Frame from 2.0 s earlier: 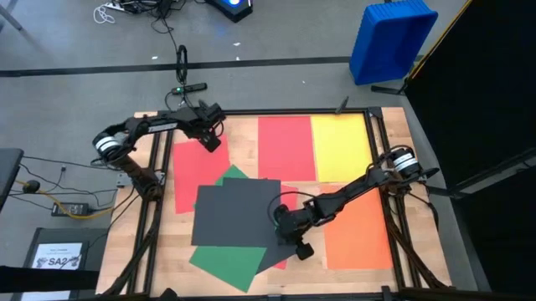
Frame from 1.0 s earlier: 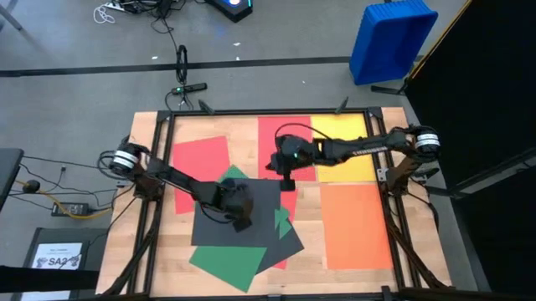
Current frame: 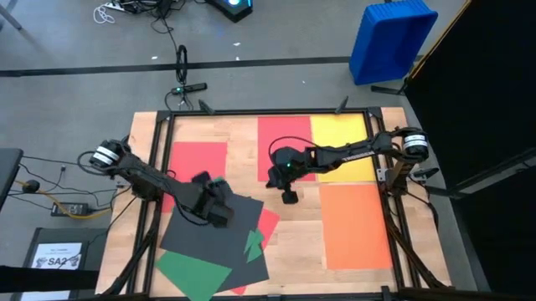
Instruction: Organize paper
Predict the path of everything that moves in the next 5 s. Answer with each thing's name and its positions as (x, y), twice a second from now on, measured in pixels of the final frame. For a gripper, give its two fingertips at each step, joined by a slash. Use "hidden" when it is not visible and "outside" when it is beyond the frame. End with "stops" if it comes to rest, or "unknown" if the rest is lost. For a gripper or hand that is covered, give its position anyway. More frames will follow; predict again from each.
red paper sheet: (197, 176) (197, 176) (200, 170) (204, 164) (207, 159) (208, 158) stops
robot's left gripper: (218, 193)/(222, 201) (190, 164)/(196, 170) (198, 158)/(204, 163) (213, 149)/(217, 155) (212, 140)/(217, 146) (201, 138)/(207, 142) (187, 157)/(194, 159) (188, 145)/(196, 146) (191, 142)/(198, 143) (215, 145)/(218, 148) (250, 209)/(250, 209)
robot's right gripper: (267, 186)/(267, 186) (267, 198)/(267, 198) (259, 166)/(259, 166) (253, 149)/(254, 144) (242, 152)/(243, 144) (247, 144)/(248, 137) (258, 135)/(258, 127) (262, 164)/(260, 156) (268, 190)/(266, 184) (279, 205)/(278, 199) (283, 219)/(283, 213)

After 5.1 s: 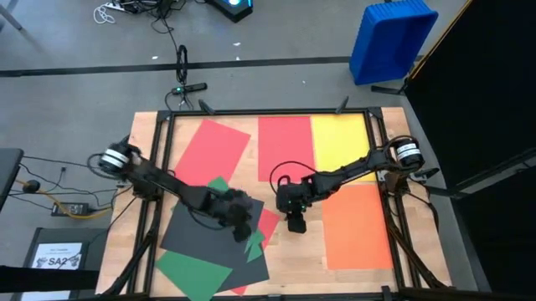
robot's left gripper: (251, 217)/(251, 217) (257, 229)/(257, 229) (258, 226)/(258, 226) (259, 225)/(259, 225) (258, 225)/(258, 225) (259, 226)/(259, 226) (261, 227)/(261, 227) (251, 220)/(251, 220) (243, 219)/(243, 219) (246, 214)/(246, 214) (264, 202)/(264, 209)
robot's right gripper: (285, 219)/(285, 213) (285, 222)/(286, 217) (281, 223)/(282, 218) (278, 228)/(278, 223) (275, 221)/(276, 218) (275, 218)/(276, 215) (275, 216)/(275, 216) (275, 216)/(275, 216) stops

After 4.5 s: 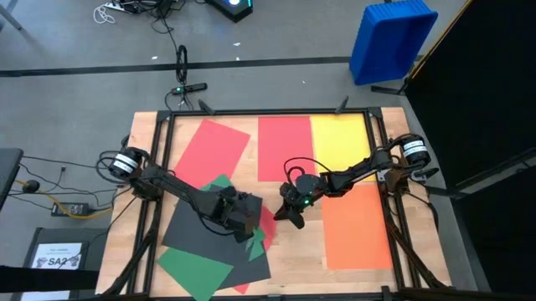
red paper sheet: (234, 241) (234, 241) (234, 241) (234, 241) (235, 242) (238, 241) (244, 237) (250, 232) (257, 207) (265, 175) (267, 163)
black paper sheet: (213, 227) (213, 227) (213, 227) (213, 227) (213, 228) (214, 231) (217, 234) (220, 238) (219, 236) (217, 232) (217, 232)
black paper sheet: (230, 242) (230, 242) (230, 242) (230, 242) (230, 244) (232, 244) (237, 243) (242, 242) (242, 239) (241, 236) (240, 235)
green paper sheet: (212, 248) (212, 248) (212, 248) (212, 248) (212, 250) (215, 252) (222, 254) (229, 255) (231, 254) stops
robot's left gripper: (246, 214)/(246, 214) (264, 202)/(264, 209) (267, 200)/(265, 211) (269, 207)/(267, 217) (268, 212)/(266, 216) (266, 215)/(266, 215) (269, 204)/(269, 204) (265, 195)/(265, 195) (265, 176)/(265, 176) (266, 146)/(266, 146) (264, 119)/(264, 119)
robot's right gripper: (274, 219)/(274, 219) (273, 220)/(273, 220) (273, 220)/(273, 220) (273, 220)/(273, 220) (274, 220)/(274, 220) (273, 219)/(273, 219) (273, 209)/(273, 209) (284, 192)/(284, 192) (292, 187)/(292, 187) (296, 175)/(296, 175) (300, 166)/(300, 166)

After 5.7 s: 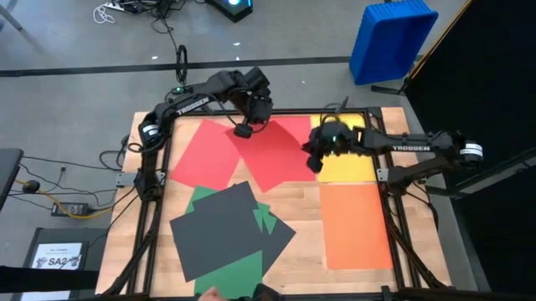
red paper sheet: (269, 153) (272, 155) (272, 157) (273, 158) (277, 159) (280, 160) (280, 160) stops
robot's left gripper: (262, 124)/(262, 124) (265, 123)/(265, 123) (265, 125)/(265, 125) (267, 121)/(267, 121) (266, 107)/(266, 111) (253, 116)/(253, 117) (238, 139)/(239, 141) (233, 149)/(238, 150) (241, 149)/(246, 150) (248, 143)/(253, 145) (250, 144)/(252, 145)
robot's right gripper: (302, 149)/(303, 147) (291, 139)/(293, 132) (279, 138)/(280, 132) (280, 135)/(280, 135) stops

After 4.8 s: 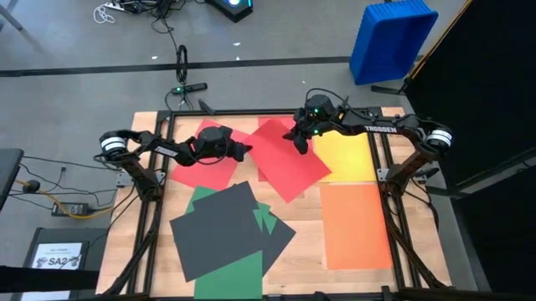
red paper sheet: (285, 159) (283, 159) (279, 157) (282, 154) (287, 150) stops
robot's left gripper: (250, 145)/(253, 146) (251, 143)/(251, 143) (250, 130)/(250, 130) (257, 118)/(257, 118) (257, 120)/(257, 120) (265, 114)/(265, 114) (266, 122)/(266, 122) (270, 156)/(270, 156) (271, 156)/(271, 156) (274, 163)/(274, 163) (268, 164)/(268, 164)
robot's right gripper: (283, 137)/(283, 137) (284, 136)/(284, 136) (290, 139)/(290, 139) (295, 134)/(295, 134) (298, 132)/(298, 132) (301, 134)/(301, 134) (303, 129)/(303, 129) stops

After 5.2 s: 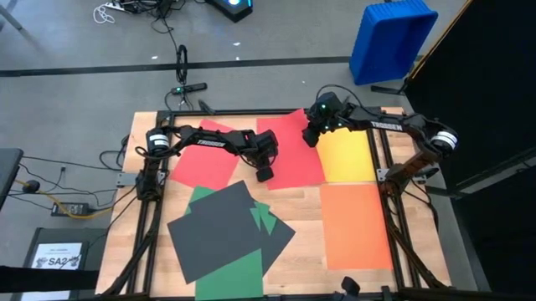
robot's left gripper: (268, 164)/(268, 164) (265, 165)/(265, 165) (263, 155)/(263, 155) (253, 162)/(253, 162) (248, 165)/(248, 165) (252, 170)/(252, 170) (255, 169)/(255, 169) (254, 167)/(254, 167) (250, 161)/(250, 161) (245, 163)/(245, 163) (251, 160)/(251, 160)
robot's right gripper: (302, 132)/(305, 128) (308, 131)/(312, 125) (300, 158)/(301, 155) (292, 187)/(292, 187) (286, 192)/(286, 192) (281, 187)/(281, 187) (277, 182)/(277, 182) (278, 172)/(278, 172) (303, 153)/(303, 153) (310, 147)/(310, 147) (315, 148)/(315, 148)

